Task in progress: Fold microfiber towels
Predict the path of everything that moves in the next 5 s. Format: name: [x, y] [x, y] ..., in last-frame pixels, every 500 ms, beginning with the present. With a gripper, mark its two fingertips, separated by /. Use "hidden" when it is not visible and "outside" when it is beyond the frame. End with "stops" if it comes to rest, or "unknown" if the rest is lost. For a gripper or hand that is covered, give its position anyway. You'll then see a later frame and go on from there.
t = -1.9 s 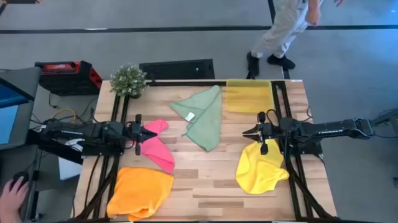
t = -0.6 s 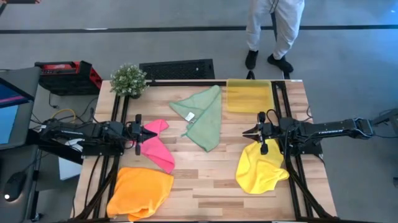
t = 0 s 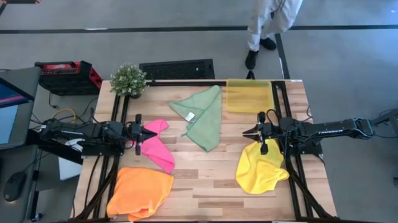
robot's left gripper: [158, 135]/[158, 135] [155, 133]/[155, 133] [152, 131]/[152, 131] [153, 131]/[153, 131] [154, 120]/[154, 120] [159, 121]/[159, 121] stops
robot's right gripper: [243, 135]/[242, 132] [243, 134]/[242, 131] [245, 127]/[244, 125] [246, 119]/[246, 119] [240, 116]/[240, 116] [247, 128]/[247, 128] [260, 129]/[263, 127] [264, 131]/[269, 127] [267, 134]/[271, 130] [267, 134]/[270, 130] [265, 136]/[268, 132]

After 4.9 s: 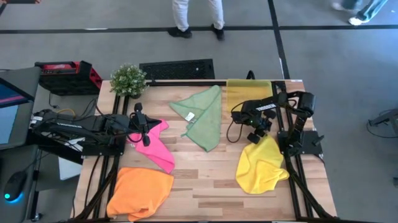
yellow microfiber towel: [261, 166] [261, 166] [256, 163] [247, 153] [238, 144] [227, 133] [213, 118] [198, 102] [195, 99] stops
robot's left gripper: [162, 121]/[162, 121] [162, 122]/[162, 122] [167, 132]/[167, 132] [176, 140]/[175, 144] [188, 142]/[187, 146] [191, 137]/[190, 141] [191, 133]/[191, 137] [189, 125]/[190, 129] [180, 113]/[181, 116] [178, 108]/[180, 110] [179, 102]/[183, 106]
robot's right gripper: [266, 135]/[268, 131] [265, 133]/[266, 133] [249, 128]/[249, 128] [234, 120]/[234, 120] [224, 113]/[224, 113] [214, 102]/[214, 102] [205, 91]/[205, 91] [197, 74]/[197, 74] stops

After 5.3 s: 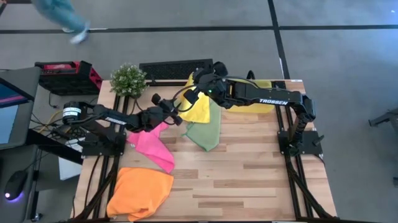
yellow microfiber towel: [195, 100] [195, 100] [194, 101] [192, 101] [190, 100] [189, 92] [192, 79] [198, 86] [197, 108] [191, 121] [189, 134]
robot's left gripper: [178, 99]/[181, 103] [177, 96]/[181, 100] [180, 99]/[180, 99] [176, 97]/[176, 97] [160, 91]/[160, 91] [161, 73]/[161, 73] [165, 48]/[165, 48] [164, 74]/[164, 74] [163, 109]/[163, 109] [158, 143]/[158, 143] [156, 156]/[156, 156]
robot's right gripper: [195, 74]/[195, 73] [195, 73]/[195, 73] [195, 73]/[195, 73] [202, 76]/[202, 76] [216, 82]/[216, 81] [224, 71]/[225, 71] [230, 51]/[230, 50] [230, 77]/[230, 77] [228, 110]/[228, 110] [225, 140]/[225, 140] [223, 147]/[223, 147]

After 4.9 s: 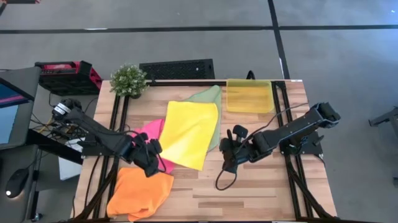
yellow microfiber towel: [188, 134] [189, 134] [189, 134] [189, 134] [189, 134] [189, 134] [189, 131] [189, 126] [188, 121] stops
robot's left gripper: [156, 156]/[156, 156] [158, 153]/[158, 153] [158, 153]/[158, 153] [159, 153]/[159, 153] [159, 153]/[159, 153] [159, 154]/[159, 154] [159, 153]/[159, 153] [163, 133]/[163, 133] [166, 116]/[166, 116] [167, 105]/[167, 105] [167, 101]/[169, 102]
robot's right gripper: [223, 147]/[223, 147] [219, 148]/[219, 147] [210, 164]/[209, 157] [203, 170]/[200, 163] [202, 170]/[199, 163] [202, 171]/[200, 166] [203, 161]/[203, 161] [209, 131]/[209, 131] [216, 115]/[216, 115] [219, 107]/[219, 107] [219, 109]/[220, 106]

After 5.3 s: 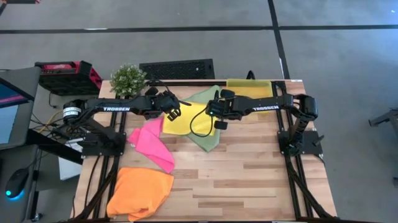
yellow microfiber towel: [189, 118] [189, 118] [189, 118] [189, 118] [190, 118] [191, 118] [192, 118] [192, 118] [193, 118] [196, 117] [201, 117]
pink microfiber towel: [152, 144] [152, 144] [152, 144] [153, 144] [158, 143] [162, 141] [164, 140] stops
robot's left gripper: [166, 98]/[169, 102] [166, 111]/[168, 117] [167, 127]/[168, 134] [164, 126]/[164, 132] [168, 124]/[168, 124] [173, 121]/[173, 121] [168, 124]/[168, 125] [171, 124]/[170, 129] [174, 124]/[174, 125] [181, 123]/[181, 123] [192, 122]/[192, 122]
robot's right gripper: [219, 110]/[220, 105] [220, 116]/[221, 109] [217, 124]/[218, 116] [217, 124]/[217, 117] [219, 123]/[219, 116] [220, 118]/[221, 111] stops

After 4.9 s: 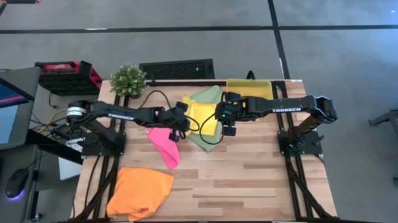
robot's left gripper: [190, 122]/[190, 122] [202, 120]/[202, 120] [206, 123]/[206, 123] [207, 121]/[206, 124] [206, 120]/[205, 126] [194, 122]/[193, 128] [184, 126]/[183, 133] stops
robot's right gripper: [222, 117]/[223, 111] [224, 118]/[224, 111] [225, 118]/[225, 111] [225, 118]/[225, 111] [225, 118]/[225, 111] [218, 126]/[217, 119] [209, 131]/[207, 125] [212, 135]/[210, 129] stops

